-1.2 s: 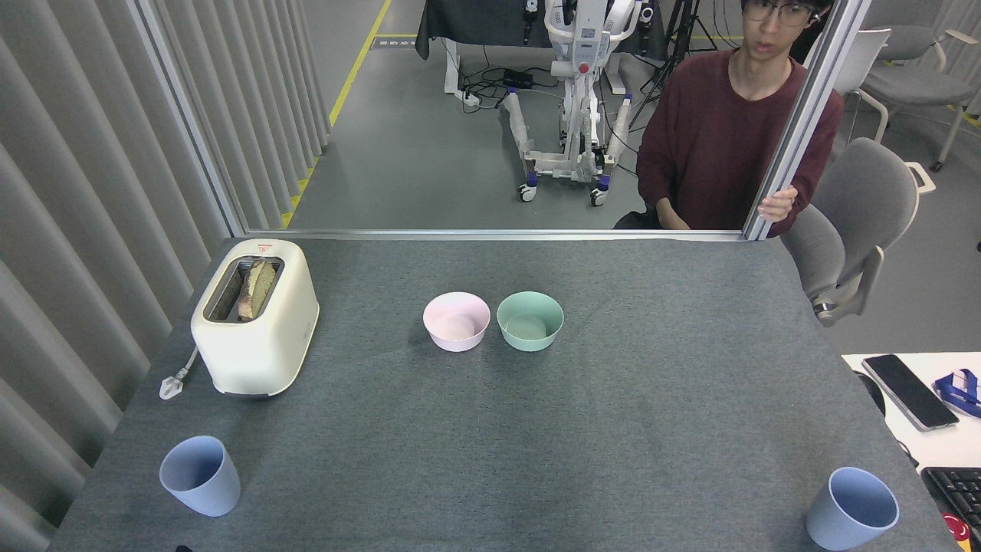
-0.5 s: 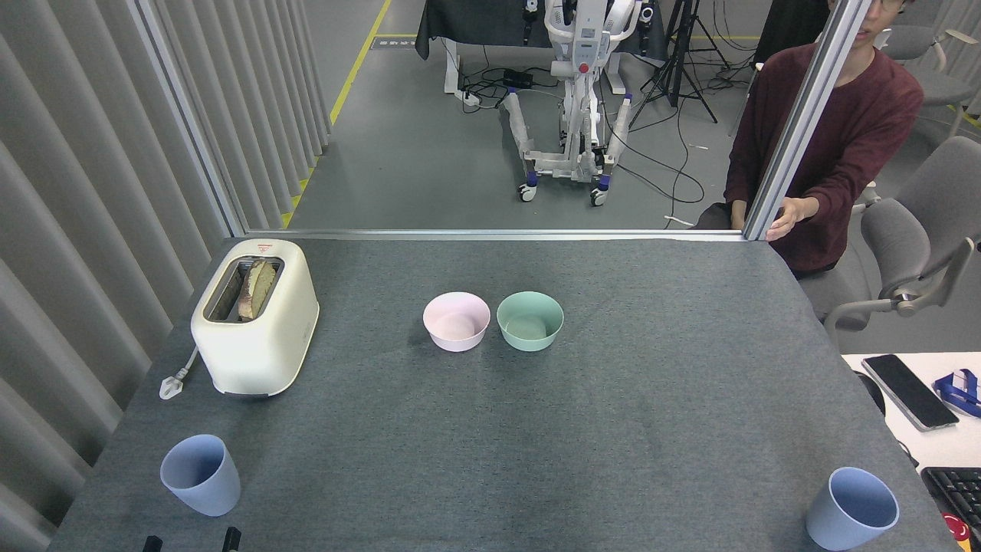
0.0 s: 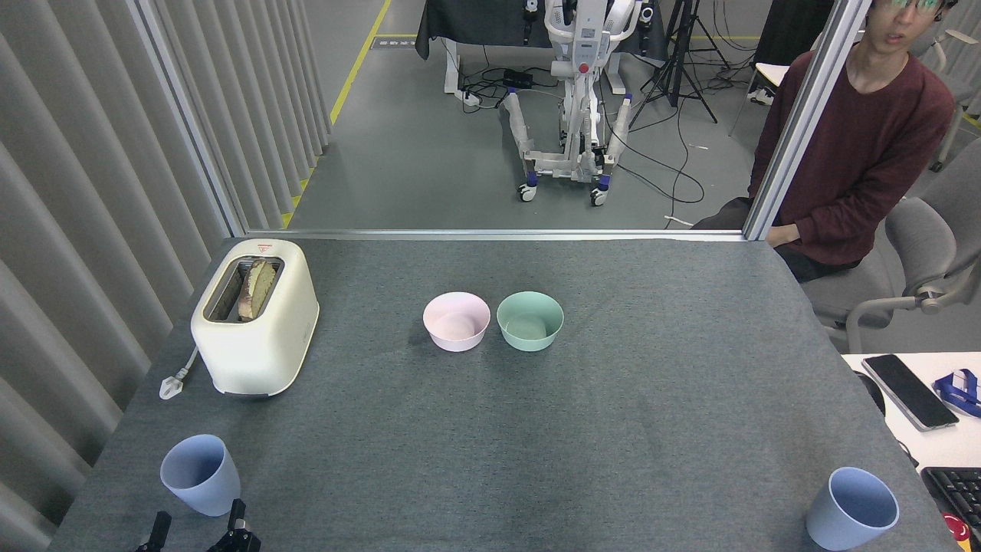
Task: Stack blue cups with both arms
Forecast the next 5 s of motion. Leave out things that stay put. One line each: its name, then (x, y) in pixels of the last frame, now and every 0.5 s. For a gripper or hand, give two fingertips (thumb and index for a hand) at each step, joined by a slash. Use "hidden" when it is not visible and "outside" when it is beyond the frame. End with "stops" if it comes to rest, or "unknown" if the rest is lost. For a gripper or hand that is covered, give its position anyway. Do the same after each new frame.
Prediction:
blue cup: (201, 475) (201, 475) (210, 466) (237, 438) (353, 456) (492, 494) stops
human hand on the left: outside outside outside outside outside (712, 196)/(703, 201) (741, 197)/(734, 204) (883, 154)/(892, 142) (852, 149)/(859, 153) (839, 153)/(845, 173) (841, 152)/(836, 168)
human hand on the right: (768, 232)/(762, 241) (768, 230)/(762, 241) (766, 236)/(762, 244) outside outside outside outside (960, 108)/(962, 119) (895, 104)/(896, 111) (872, 113)/(866, 120) (889, 100)/(887, 105)
robot's left gripper: (161, 510)/(231, 497) (161, 493)/(229, 476) (174, 463)/(239, 446) (196, 433)/(252, 422) (364, 406)/(415, 423) (473, 448)/(521, 488) (474, 448)/(527, 492) (421, 428)/(477, 463) (210, 470)/(275, 473) (205, 496)/(269, 497) (204, 493)/(268, 493)
robot's right gripper: outside outside outside outside outside outside outside outside outside outside (914, 529)/(837, 515)

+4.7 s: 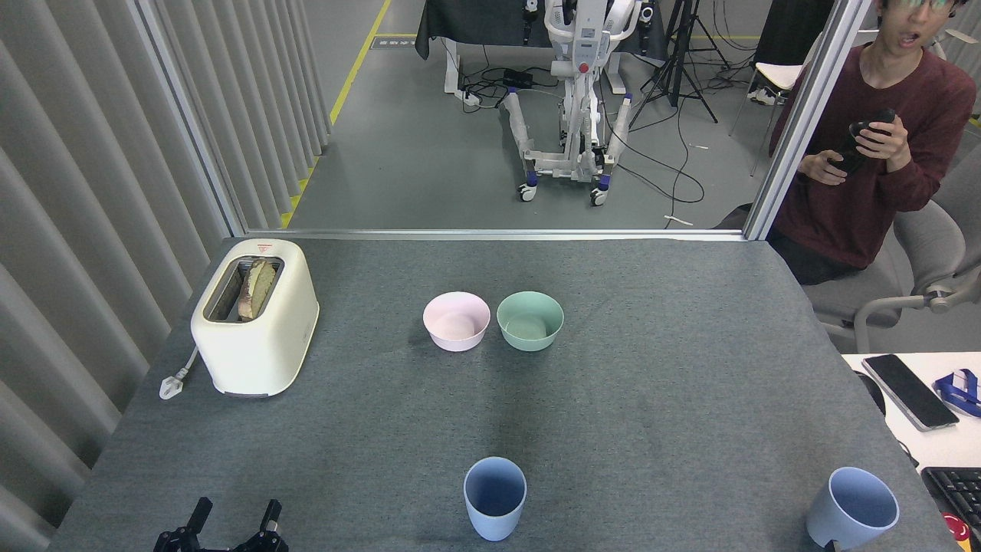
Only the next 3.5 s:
blue cup: (851, 509) (851, 509) (847, 504) (736, 485) (551, 450) (503, 465) (503, 481) (495, 486)
human hand on the left: (842, 156)/(846, 175) (841, 151)/(831, 164) (835, 156)/(818, 169) (835, 162)/(820, 170) (840, 152)/(824, 160) (855, 111)/(841, 107) (882, 82)/(866, 73) (869, 87)/(861, 110)
human hand on the right: (877, 117)/(869, 126) (895, 93)/(895, 96) (921, 56)/(927, 52) (932, 16)/(957, 6) (929, 15)/(948, 0) (927, 19)/(948, 0) (928, 31)/(948, 12) (915, 66)/(926, 60)
robot's right gripper: outside/(839, 541) (912, 523)/(835, 509) (864, 493)/(836, 489) (746, 468)/(727, 472) (551, 431)/(532, 442) (506, 442)/(487, 456) (538, 443)/(476, 487) (635, 399)/(566, 423)

